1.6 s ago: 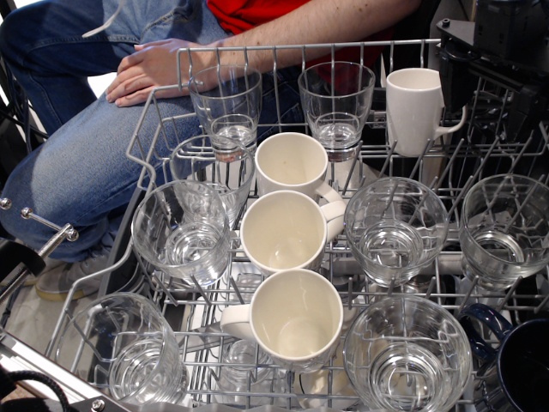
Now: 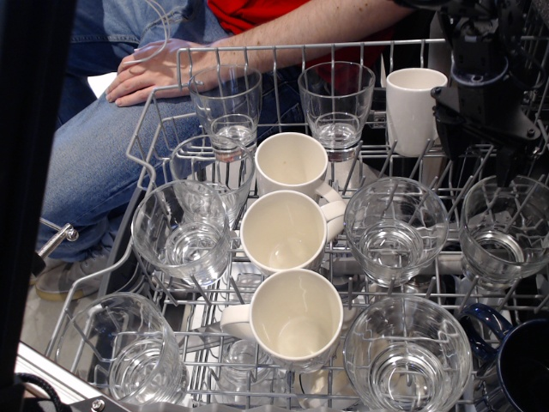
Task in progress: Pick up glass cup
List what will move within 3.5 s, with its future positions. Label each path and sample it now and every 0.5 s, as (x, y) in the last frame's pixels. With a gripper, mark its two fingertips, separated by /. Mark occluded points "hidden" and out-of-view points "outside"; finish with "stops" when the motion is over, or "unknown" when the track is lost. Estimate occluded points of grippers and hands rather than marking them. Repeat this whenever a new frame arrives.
clear glass cup: (505, 230) (505, 230) (505, 230) (506, 230) (507, 230) (511, 218) (536, 212) (541, 189)
black robot gripper: (456, 171)/(504, 186) (457, 186)/(495, 202) (458, 200)/(487, 218) (461, 212)/(480, 229) (470, 215)/(478, 220) (474, 192)/(482, 197) (498, 180)/(506, 185) (505, 153)/(513, 157)

